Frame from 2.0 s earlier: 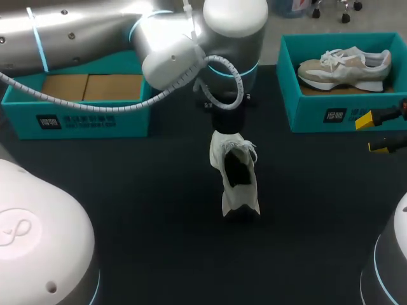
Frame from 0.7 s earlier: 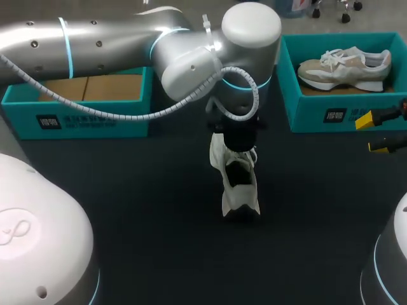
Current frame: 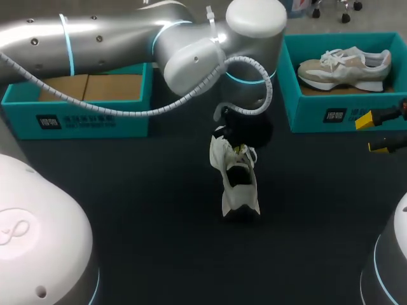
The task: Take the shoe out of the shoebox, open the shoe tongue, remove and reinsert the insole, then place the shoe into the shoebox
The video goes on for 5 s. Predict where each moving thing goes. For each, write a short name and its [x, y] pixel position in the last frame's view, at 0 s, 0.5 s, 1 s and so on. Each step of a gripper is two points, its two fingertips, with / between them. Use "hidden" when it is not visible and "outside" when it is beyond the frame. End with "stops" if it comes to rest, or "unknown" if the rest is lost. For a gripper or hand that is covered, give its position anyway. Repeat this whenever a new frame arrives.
white and black sneaker: [235, 173] [235, 173] [235, 173] [235, 173] [235, 173] [235, 172] [234, 168] [234, 165] [235, 150] [237, 128] [238, 114]
left gripper: [237, 153]/[241, 151] [235, 161]/[240, 158] [235, 161]/[239, 156] [241, 179]/[243, 167] [244, 200]/[244, 181] [246, 215]/[245, 195] [246, 214]/[245, 196] [246, 213]/[244, 198] [247, 200]/[246, 186] [250, 180]/[249, 166] [252, 168]/[251, 155]

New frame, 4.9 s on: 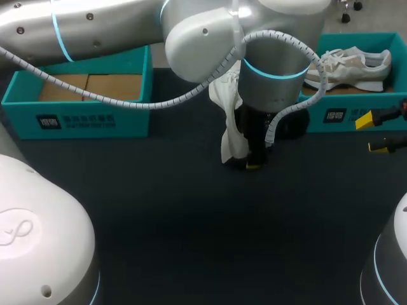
white and black sneaker: [238, 114] [236, 112] [216, 105] [174, 95] [126, 91] [76, 88] [52, 85] [43, 81] [25, 69] [17, 52] [20, 45]
left gripper: [252, 169]/[251, 156] [250, 166]/[249, 153] [223, 157]/[223, 144] [179, 146]/[180, 134] [125, 137]/[129, 124] [71, 127]/[75, 115] [46, 120]/[51, 108] [36, 114]/[43, 103] [12, 101]/[21, 91] [2, 85]/[12, 76] [3, 79]/[15, 71]

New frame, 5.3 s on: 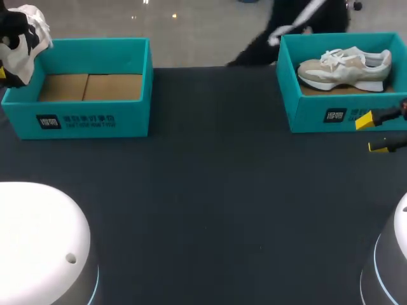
white and black sneaker: [19, 45] [34, 48] [47, 52] [54, 62] [56, 61] [67, 70] [77, 86] [83, 96] [85, 100] stops
left gripper: [4, 79]/[15, 71] [2, 71]/[12, 66] [0, 66]/[9, 62] [0, 68]/[8, 67] [0, 63]/[10, 62] [7, 73]/[22, 72] [19, 90]/[34, 90] [28, 102]/[43, 101] [25, 98]/[49, 96] [16, 83]/[52, 82] [9, 65]/[47, 61]

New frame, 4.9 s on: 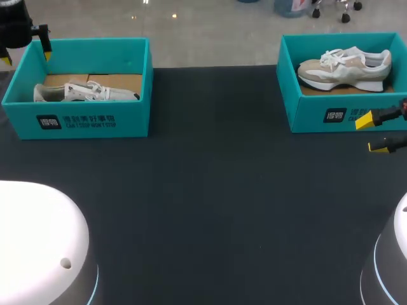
right gripper: [356, 125]/[369, 148] [368, 104]/[385, 118] [376, 74]/[399, 84] [378, 59]/[404, 67] [375, 54]/[404, 61] [371, 50]/[402, 58] [368, 52]/[402, 60] [368, 52]/[402, 59] [369, 52]/[402, 57] [371, 53]/[403, 56] [377, 55]/[399, 57]

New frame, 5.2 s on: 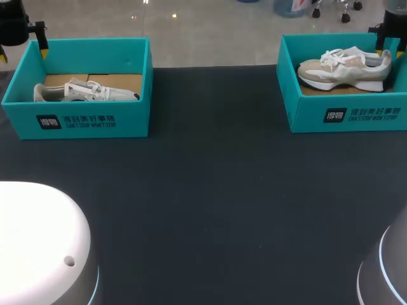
beige and white sneaker: [345, 70] [345, 70] [345, 70] [345, 70] [345, 70] [346, 65] [355, 42] [359, 23] [359, 17] [358, 18] [347, 27]
right gripper: [380, 57]/[397, 58] [379, 62]/[396, 64] [378, 67]/[396, 69] [376, 73]/[394, 75] [379, 74]/[393, 76] [383, 66]/[395, 67] [396, 42]/[405, 43] [404, 21]/[406, 22] [406, 15]/[406, 16] [406, 15]/[406, 17] [397, 25]/[405, 27]

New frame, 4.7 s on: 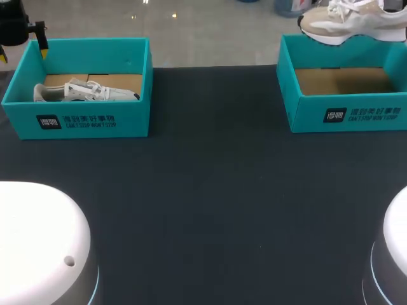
beige and white sneaker: [357, 20] [341, 32] [310, 61] [290, 85] [278, 101] [244, 130] [222, 157] [210, 180] [210, 197] [207, 201] [208, 202]
right gripper: [406, 17]/[406, 18] [391, 31]/[404, 33] [364, 62]/[378, 64] [345, 87]/[359, 89] [333, 100]/[349, 102] [303, 129]/[319, 131] [281, 156]/[296, 158] [266, 176]/[280, 179] [261, 191]/[275, 194] [252, 197]/[270, 199] [243, 189]/[281, 186]

